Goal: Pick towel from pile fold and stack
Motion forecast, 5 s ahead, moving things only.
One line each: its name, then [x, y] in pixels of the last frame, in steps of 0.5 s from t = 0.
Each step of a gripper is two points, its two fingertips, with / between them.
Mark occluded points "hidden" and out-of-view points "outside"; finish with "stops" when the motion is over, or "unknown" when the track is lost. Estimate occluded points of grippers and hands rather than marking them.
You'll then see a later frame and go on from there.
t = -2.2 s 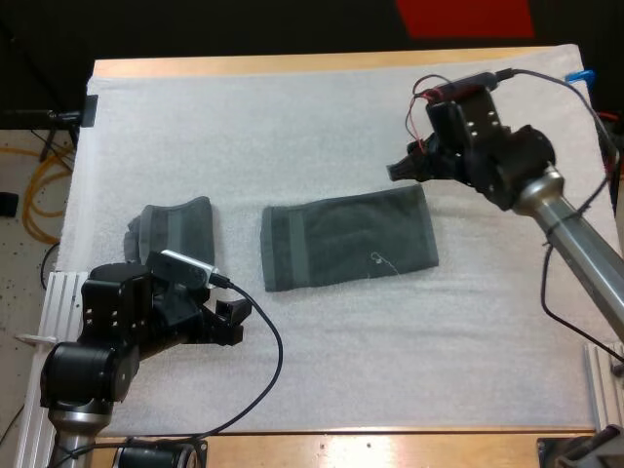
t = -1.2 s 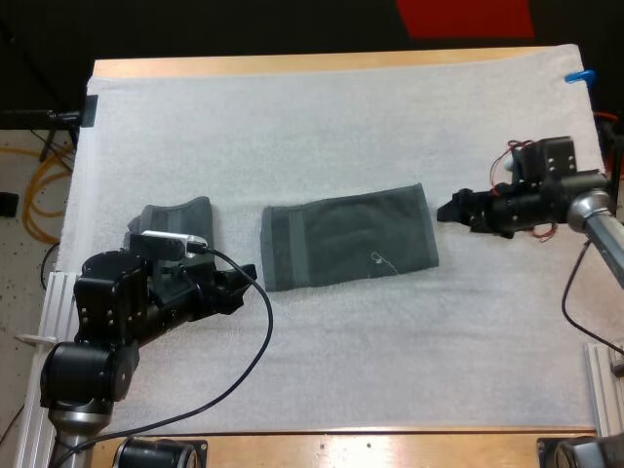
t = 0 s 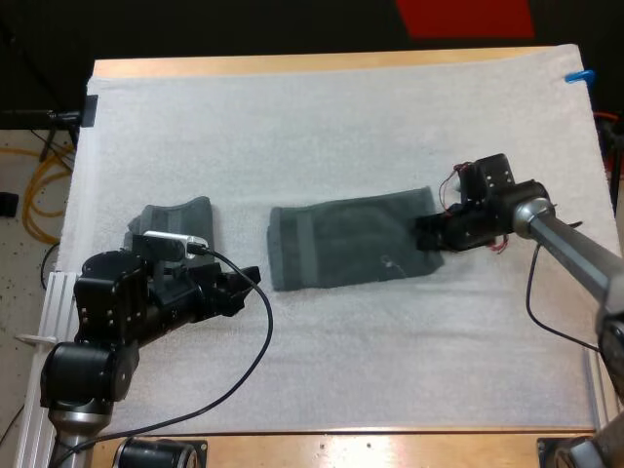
dark gray towel: [355, 241] [423, 233] [423, 235] [410, 240] stops
robot's left gripper: [225, 269]/[257, 268] [225, 269]/[257, 268] [227, 270]/[258, 269] [229, 271]/[260, 271] [229, 271]/[260, 271] [231, 276]/[261, 275] [231, 276]/[262, 275] [232, 274]/[266, 272] [306, 246]/[340, 243] [353, 234]/[388, 223] [366, 248]/[399, 231]
robot's right gripper: [433, 238]/[434, 238] [518, 209]/[519, 208] [438, 215]/[439, 214] [418, 241]/[419, 240] [381, 252]/[411, 238] [361, 274]/[388, 263] [367, 244]/[397, 227] [430, 227]/[468, 195] [480, 278]/[523, 248] [486, 287]/[530, 259] [489, 275]/[535, 250]

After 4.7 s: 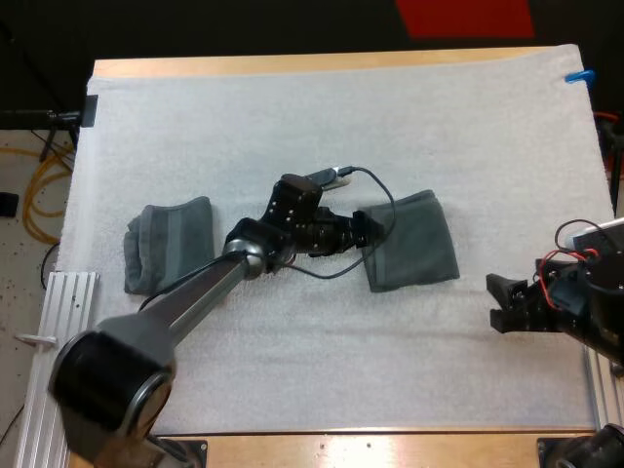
dark gray towel: [407, 243] [407, 243] [408, 243] [406, 244] [299, 231] [211, 227] [179, 231] [176, 237] [173, 243] stops
robot's left gripper: [363, 240]/[396, 225] [371, 250]/[405, 234] [393, 257]/[423, 245] [406, 256]/[408, 255] [300, 230]/[302, 231] [201, 206]/[203, 205] [172, 223]/[175, 223] [150, 231]/[159, 231] [134, 228]/[161, 228] [157, 248]/[182, 247] [142, 222]/[167, 219]
robot's right gripper: [493, 280]/[539, 254] [489, 274]/[534, 250] [488, 274]/[534, 249] [488, 272]/[534, 248] [467, 263]/[510, 238] [411, 256]/[445, 234] [406, 254]/[439, 233] [396, 249]/[427, 227] stops

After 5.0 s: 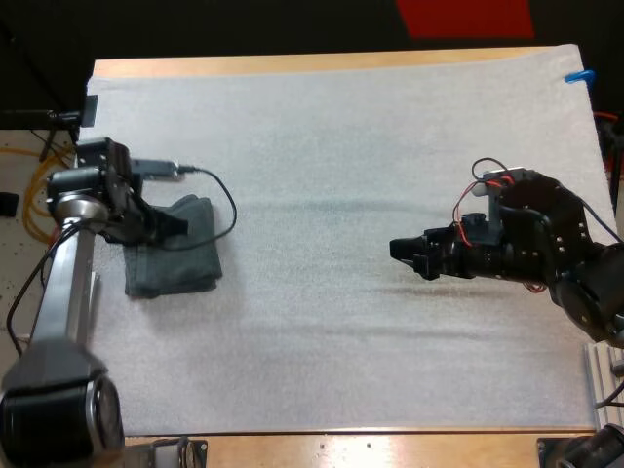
robot's left gripper: [142, 222]/[167, 219] [143, 182]/[172, 181] [197, 179]/[225, 184] [162, 185]/[191, 187] [111, 197]/[147, 201] [96, 291]/[134, 295] [109, 354]/[144, 357] [114, 365]/[148, 368] [117, 322]/[151, 325] [137, 318]/[169, 321] [145, 332]/[175, 335]
robot's right gripper: [394, 247]/[425, 225] [387, 226]/[418, 201] [481, 157]/[520, 146] [590, 186]/outside [589, 203]/outside [591, 237]/outside [613, 289]/outside [611, 305]/outside [601, 309]/outside [597, 308]/outside [573, 326]/outside

